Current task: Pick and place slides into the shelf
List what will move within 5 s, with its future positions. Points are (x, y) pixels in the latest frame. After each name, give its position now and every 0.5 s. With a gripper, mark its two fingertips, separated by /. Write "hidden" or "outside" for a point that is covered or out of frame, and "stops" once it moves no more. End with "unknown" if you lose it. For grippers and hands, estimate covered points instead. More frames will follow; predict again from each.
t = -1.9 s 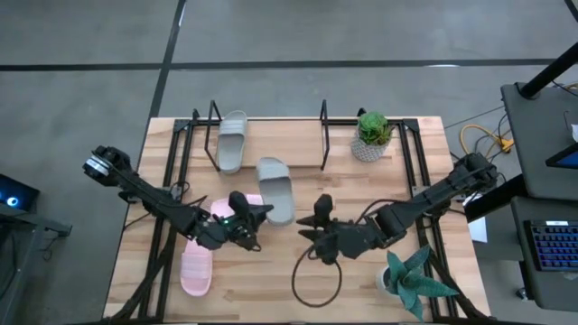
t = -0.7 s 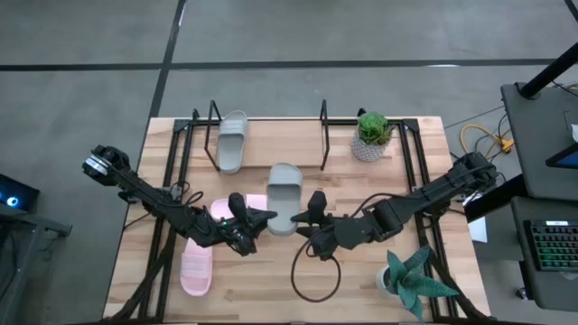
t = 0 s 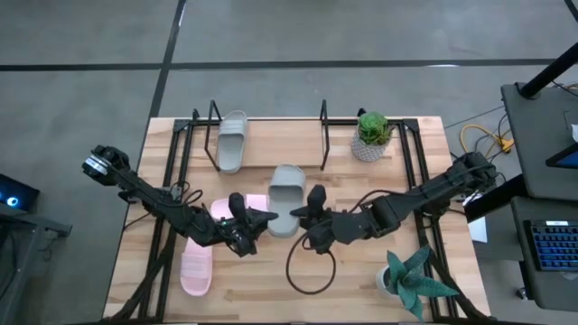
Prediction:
grey slide: (286, 200) (288, 199) (288, 200) (288, 202) (288, 205) (289, 207) (290, 203) (284, 188) (276, 170) (268, 152) (264, 148)
robot's left gripper: (277, 216)/(277, 218) (271, 211)/(273, 221) (257, 218)/(258, 232) (247, 199)/(250, 215) (269, 188)/(270, 202) (282, 184)/(282, 197) (285, 178)/(284, 187) (284, 180)/(284, 180) (268, 160)/(268, 160) (262, 137)/(262, 137) (256, 130)/(256, 130)
robot's right gripper: (293, 219)/(291, 214) (292, 215)/(292, 213) (292, 215)/(292, 214) (294, 221)/(293, 220) (294, 222)/(293, 221) (295, 223)/(294, 221) (295, 222)/(294, 221) (294, 222)/(293, 220) (299, 215)/(297, 205) (300, 215)/(299, 205) (303, 215)/(302, 205)

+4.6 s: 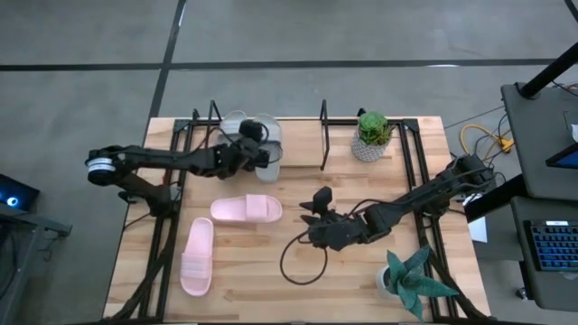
robot's left gripper: (261, 134)/(261, 134) (256, 130)/(256, 130) (255, 131)/(255, 131) (257, 127)/(254, 135) (259, 133)/(259, 146) (272, 147)/(273, 162) (263, 171)/(263, 188) (251, 174)/(253, 191) (255, 201)/(253, 217) (248, 213)/(248, 228) (241, 204)/(248, 213)
robot's right gripper: (302, 215)/(300, 205) (303, 215)/(302, 205) (303, 215)/(302, 205) (303, 215)/(303, 206) (303, 214)/(303, 205) (305, 213)/(304, 205) (320, 219)/(320, 213) (340, 209)/(341, 205) stops

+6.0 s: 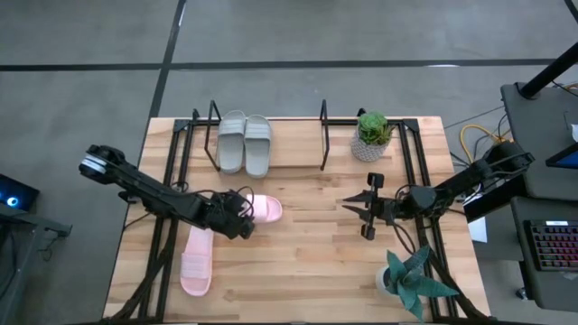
pink slide: (247, 209) (247, 209) (247, 205) (251, 201) (250, 204) (251, 208) (253, 213) (256, 210) (264, 186) (285, 153) (301, 133)
robot's left gripper: (246, 209)/(254, 218) (248, 210)/(257, 219) (255, 211)/(257, 214) (257, 213)/(257, 213) (250, 214)/(250, 214) (250, 221)/(250, 221) (253, 224)/(253, 224) (254, 223)/(254, 224) (255, 194)/(255, 211) (228, 160)/(234, 176) (231, 163)/(237, 179)
robot's right gripper: (342, 205)/(342, 202) (341, 205)/(342, 202) (341, 205)/(342, 202) (333, 219)/(334, 214) (299, 231)/(297, 223) (285, 226)/(281, 221) (280, 228)/(277, 223) (280, 226)/(279, 226) (284, 209)/(284, 208) (296, 176)/(296, 175) (300, 152)/(301, 151)

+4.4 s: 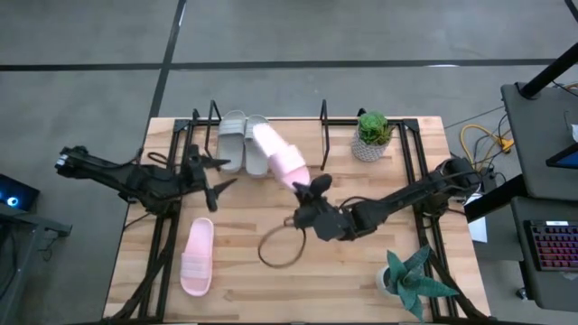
pink slide: (282, 157) (298, 137) (303, 136) (304, 138) (306, 140) stops
robot's left gripper: (231, 161)/(237, 177) (230, 161)/(236, 177) (233, 163)/(239, 179) (233, 163)/(239, 178) (234, 164)/(240, 180) (236, 165)/(242, 181) (236, 166)/(242, 182) (237, 185)/(240, 200) (235, 215)/(236, 228) (211, 244)/(214, 254) (201, 253)/(204, 265)
robot's right gripper: (293, 184)/(293, 183) (299, 154)/(299, 153) (301, 151)/(302, 150) (303, 155)/(304, 154) (304, 161)/(305, 157) (299, 175)/(302, 165) (292, 178)/(295, 166) (294, 205)/(295, 193) (313, 214)/(313, 204) stops

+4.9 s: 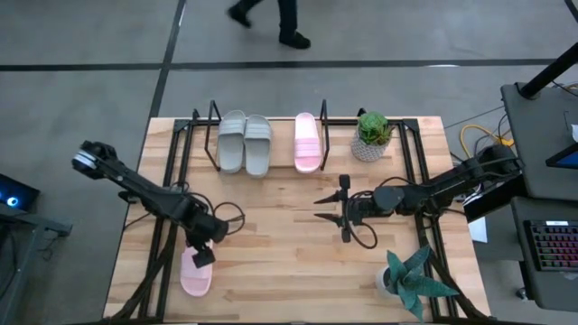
pink slide: (197, 257) (197, 257) (196, 259) (217, 246) (229, 222) (242, 197) (247, 209) (249, 211) (251, 197) (271, 172) (281, 152)
robot's left gripper: (202, 252)/(205, 264) (197, 260)/(200, 271) (202, 268)/(202, 269) (219, 259)/(219, 259) (233, 240)/(233, 240) (244, 204)/(244, 204) (247, 216)/(247, 216) (249, 217)/(249, 217) (255, 213)/(253, 223) (234, 173)/(237, 195) (218, 158)/(224, 179)
robot's right gripper: (314, 214)/(314, 204) (314, 213)/(314, 205) (314, 213)/(314, 205) (314, 213)/(313, 206) (310, 234)/(310, 229) (279, 220)/(275, 219) (275, 223)/(270, 224) (271, 227)/(270, 227) (275, 218)/(274, 218) (286, 200)/(286, 199) (285, 167)/(285, 166)

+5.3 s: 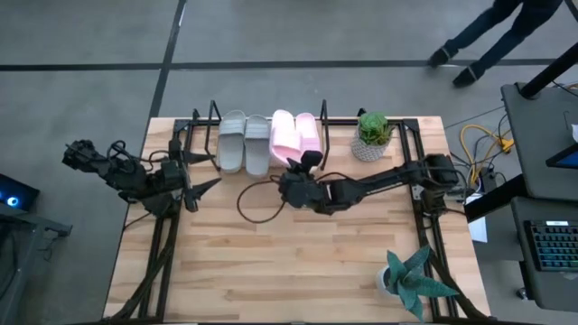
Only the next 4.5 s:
pink slide: (285, 141) (286, 145) (285, 149) (285, 152) stops
robot's left gripper: (219, 160)/(225, 180) (220, 160)/(226, 180) (220, 161)/(226, 181) (220, 161)/(226, 181) (221, 162)/(227, 182) (222, 162)/(228, 182) (223, 163)/(229, 183) (226, 171)/(229, 190) (239, 201)/(239, 202) (236, 173)/(236, 173)
robot's right gripper: (287, 161)/(287, 160) (287, 162)/(288, 161) (289, 164)/(289, 163) (285, 172)/(285, 171) (286, 178)/(287, 175) (288, 183)/(292, 171) (281, 190)/(285, 175) (267, 199)/(269, 185) (285, 200)/(287, 188) (295, 203)/(297, 191)

